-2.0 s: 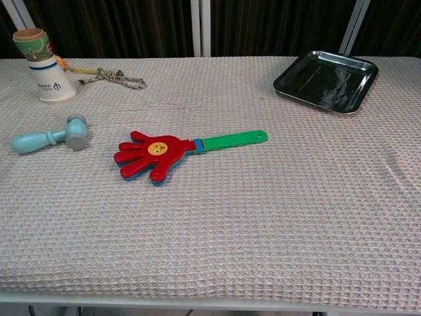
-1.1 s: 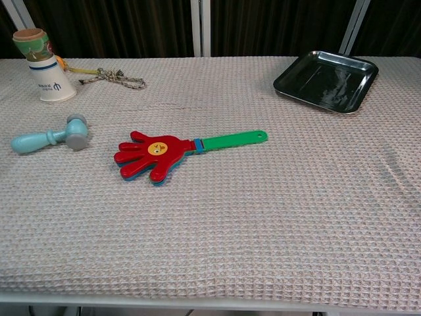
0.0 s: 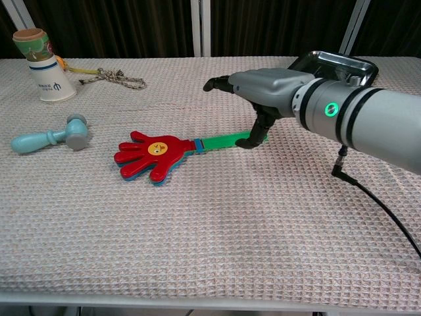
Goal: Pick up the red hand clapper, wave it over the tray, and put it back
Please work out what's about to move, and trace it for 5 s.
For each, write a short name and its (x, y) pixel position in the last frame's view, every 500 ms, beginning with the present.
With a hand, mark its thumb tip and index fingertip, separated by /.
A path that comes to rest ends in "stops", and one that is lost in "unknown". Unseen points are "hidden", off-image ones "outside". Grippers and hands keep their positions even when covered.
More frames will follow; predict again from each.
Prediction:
red hand clapper with green handle: (181, 151) (181, 151) (181, 151) (180, 151) (179, 151) (172, 124) (162, 85) (167, 42) (195, 6) (216, 28) (212, 48)
five-fingered robot hand: (237, 143)/(205, 89) (197, 155)/(170, 108) (191, 157)/(174, 128) (189, 157)/(179, 136) (185, 155)/(181, 140) (179, 131)/(174, 115) (167, 93)/(164, 74) (174, 55)/(177, 33) (189, 14)/(200, 1) (212, 31)/(218, 18) (222, 55)/(220, 30)

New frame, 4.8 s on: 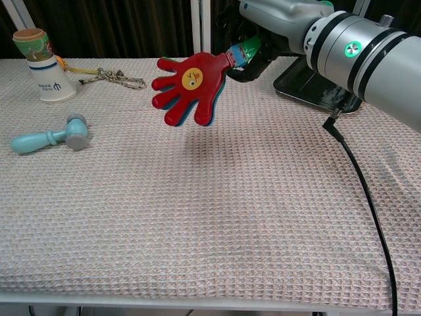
red hand clapper with green handle: (218, 68) (203, 18) (284, 1) (263, 33) (246, 43) (260, 19) (270, 18) (243, 57) (223, 91) (191, 124) (183, 144)
five-fingered robot hand: (228, 72)/(224, 46) (213, 29)/(216, 7) (263, 0)/(276, 0) (261, 34)/(264, 20) (256, 48)/(254, 25) (259, 26)/(264, 9) (263, 25)/(269, 12) (252, 65)/(249, 44) (229, 97)/(227, 79) (198, 120)/(198, 82) (262, 104)/(248, 26)

